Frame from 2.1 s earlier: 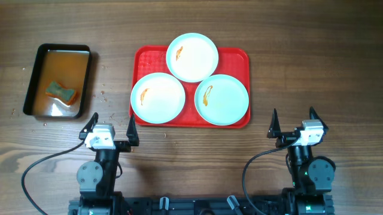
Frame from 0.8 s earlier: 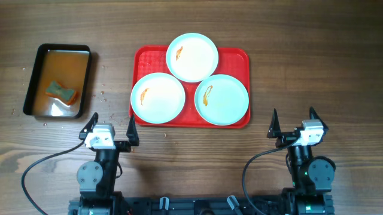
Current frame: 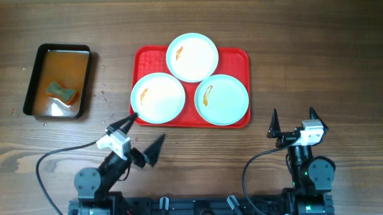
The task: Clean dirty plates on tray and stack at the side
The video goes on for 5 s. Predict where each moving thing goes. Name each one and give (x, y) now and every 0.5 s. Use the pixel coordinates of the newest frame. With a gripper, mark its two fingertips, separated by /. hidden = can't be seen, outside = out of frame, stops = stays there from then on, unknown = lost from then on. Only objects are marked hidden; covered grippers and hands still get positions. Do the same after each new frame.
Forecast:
robot's left gripper: (136, 114)/(161, 131) (139, 115)/(164, 144) (98, 86)/(122, 80) (45, 90)/(64, 64) (50, 96)/(68, 72) (66, 104)/(77, 90) (62, 105)/(78, 84) (61, 99)/(75, 81) (59, 89)/(59, 89) (64, 94)/(67, 91) (69, 98)/(74, 91)

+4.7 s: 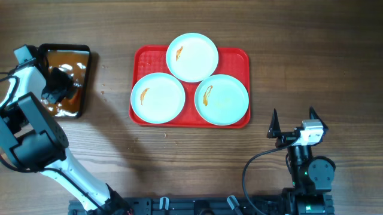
orange and green sponge: (65, 93) (65, 94) (65, 95) (66, 94) (66, 94) (64, 93) (62, 93) (69, 81) (60, 73) (50, 78) (48, 87)
robot's left gripper: (66, 95)/(72, 86) (73, 95)/(73, 95) (55, 91)/(60, 83) (63, 104)/(76, 81) (69, 98)/(69, 98) (55, 99)/(67, 79) (58, 94)/(58, 93) (62, 72)/(62, 71) (61, 69)/(61, 69) (55, 71)/(55, 71) (49, 87)/(48, 87)

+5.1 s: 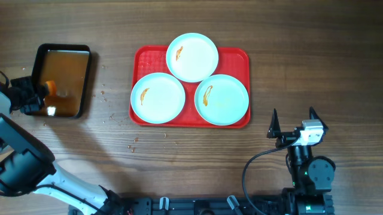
orange and green sponge: (48, 89) (65, 72) (69, 68) (48, 48) (47, 48) (92, 61) (141, 86) (157, 99) stops
robot's left gripper: (48, 89)/(48, 89) (67, 69)/(67, 69) (72, 68)/(72, 68) (55, 67)/(55, 67) (40, 44)/(40, 44) (50, 37)/(50, 37) (162, 93)/(162, 93) (150, 88)/(168, 84) (138, 85)/(167, 79) stops
robot's right gripper: (275, 109)/(309, 107) (275, 109)/(309, 107) (275, 109)/(309, 107) (275, 109)/(309, 107) (275, 109)/(309, 107) (275, 109)/(309, 107) (275, 109)/(309, 107) (275, 109)/(309, 107) (274, 108)/(309, 105) (257, 121)/(280, 99) (223, 49)/(241, 37)

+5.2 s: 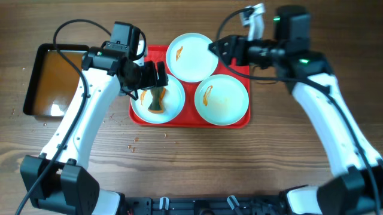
orange and green sponge: (157, 99) (157, 99) (157, 99) (157, 99) (157, 99) (157, 99) (158, 99) (161, 99) (161, 99) (165, 98) (166, 97)
pale blue plate: (192, 57) (192, 57) (193, 58) (198, 65) (203, 72) (209, 73) (215, 71) stops
pale green plate: (221, 100) (221, 100) (222, 101) (223, 109) (224, 118) stops
robot's left gripper: (137, 86)/(166, 79) (103, 92)/(130, 76) (107, 112)/(133, 98) (108, 109)/(133, 95) (109, 109)/(134, 94) (109, 108)/(135, 94) (110, 108)/(135, 93) (139, 95)/(150, 90) (155, 96)/(165, 92) (166, 98)/(166, 98) (170, 97)/(170, 97)
robot's right gripper: (209, 47)/(221, 46) (179, 84)/(191, 82) (173, 74)/(200, 69) (182, 82)/(193, 79) (178, 91)/(188, 89) (180, 103)/(194, 100) (184, 89)/(192, 88) (188, 92)/(189, 91) stops

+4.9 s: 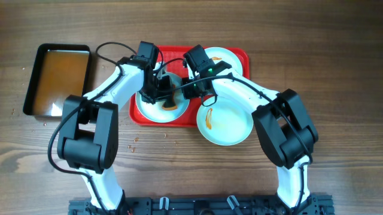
orange and green sponge: (169, 97) (147, 98) (154, 92) (148, 96) (141, 98) (120, 97) (106, 97) stops
pale blue plate: (163, 97) (159, 96) (159, 97) (160, 98) (159, 98) (165, 96) (169, 95) (169, 96) (164, 98) (163, 67) (162, 84)
robot's left gripper: (170, 97)/(170, 97) (144, 97)/(144, 97) (151, 86)/(151, 86) (153, 96)/(153, 96) (132, 99)/(132, 99) (105, 89)/(105, 89) (103, 92)/(103, 92) stops
robot's right gripper: (188, 91)/(188, 91) (186, 92)/(187, 92) (186, 92)/(186, 92) (186, 92)/(186, 92) (184, 92)/(184, 92) (187, 81)/(188, 81) (184, 77)/(197, 72) (184, 94)/(196, 91) (189, 94)/(189, 94) (188, 53)/(188, 53) (174, 62)/(174, 62)

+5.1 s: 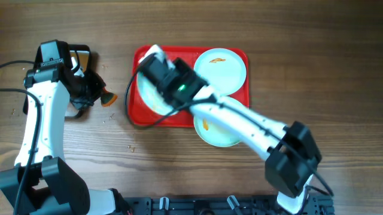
orange and green sponge: (107, 98) (139, 82) (149, 93) (152, 99) (151, 101) (147, 94) (139, 89) stops
pale blue plate: (162, 91) (163, 97) (165, 94) (166, 95) (165, 98) (162, 96) (160, 93) (160, 93) (160, 93) (161, 89) (162, 84)
robot's left gripper: (103, 92)/(103, 92) (137, 81)/(137, 81) (153, 98)/(153, 98) (160, 98)/(160, 98) (150, 104)/(150, 104) (143, 92)/(143, 92) (133, 77)/(133, 77) (135, 82)/(135, 82) (137, 83)/(137, 83) stops
robot's right gripper: (176, 68)/(176, 68) (187, 87)/(188, 87) (191, 86)/(191, 86) (191, 86)/(191, 86) (190, 87)/(190, 87) (188, 88)/(188, 87) (187, 89)/(188, 89) (181, 95)/(191, 92) (177, 82)/(189, 79) (179, 89)/(184, 88) (185, 72)/(185, 72)

